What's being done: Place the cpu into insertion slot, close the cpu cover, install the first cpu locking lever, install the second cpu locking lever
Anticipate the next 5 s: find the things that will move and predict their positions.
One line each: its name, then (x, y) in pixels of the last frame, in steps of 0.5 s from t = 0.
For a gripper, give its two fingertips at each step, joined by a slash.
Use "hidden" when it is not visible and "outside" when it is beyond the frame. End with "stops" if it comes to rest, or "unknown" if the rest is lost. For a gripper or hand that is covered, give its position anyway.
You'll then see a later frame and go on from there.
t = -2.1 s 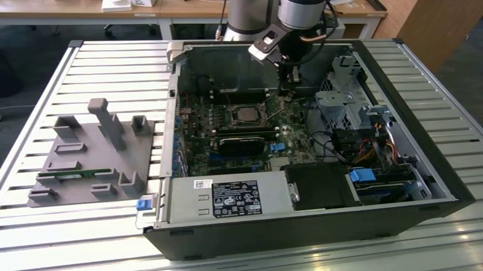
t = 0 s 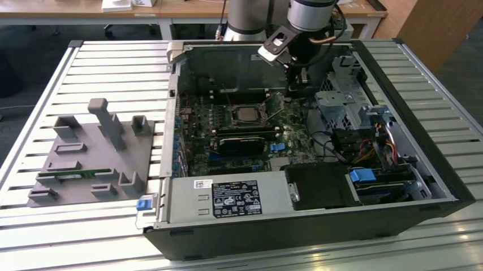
gripper: (289, 101)/(289, 101) (289, 102)/(289, 102) (289, 103)/(289, 103) (289, 104)/(288, 104) (286, 104)/(286, 104) (285, 104)/(285, 104) (284, 104)/(284, 104) (283, 104)/(283, 104) stops

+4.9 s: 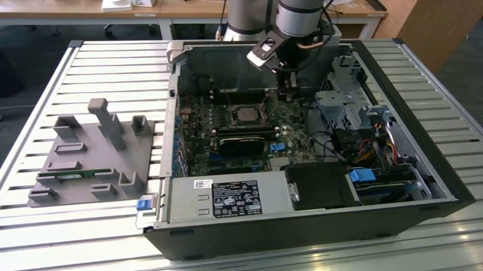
gripper: (280, 104)/(280, 104) (279, 105)/(279, 104) (278, 105)/(278, 104) (276, 105)/(276, 105) (274, 105)/(274, 105) (273, 105)/(273, 105) (272, 105)/(272, 105) (271, 105)/(271, 105) stops

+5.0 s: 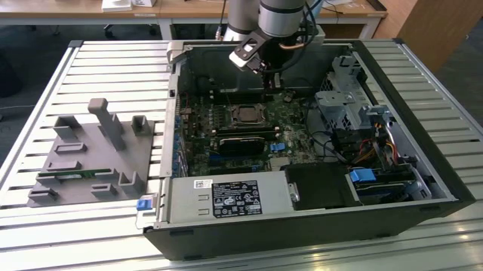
metal cpu locking lever: (264, 111) (263, 111) (262, 112) (261, 112) (258, 114) (256, 116) (255, 116) stops
gripper: (267, 105)/(267, 105) (265, 106)/(265, 106) (265, 109)/(265, 109) (262, 111)/(262, 111) (255, 112)/(255, 112) (252, 113)/(252, 113) (251, 115)/(251, 114) stops

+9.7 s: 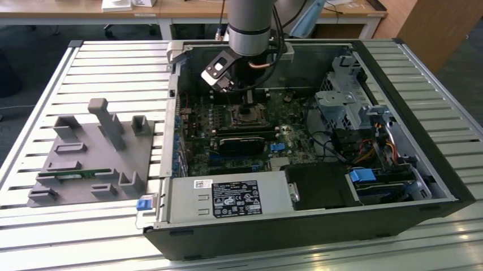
gripper: (245, 118)/(245, 118) (247, 118)/(247, 118) (247, 118)/(247, 118) (247, 118)/(247, 118) (247, 118)/(247, 118) (248, 117)/(247, 116) (248, 115)/(248, 114) (248, 112)/(248, 112) (248, 109)/(248, 109) (248, 107)/(248, 107) (249, 103)/(249, 103)

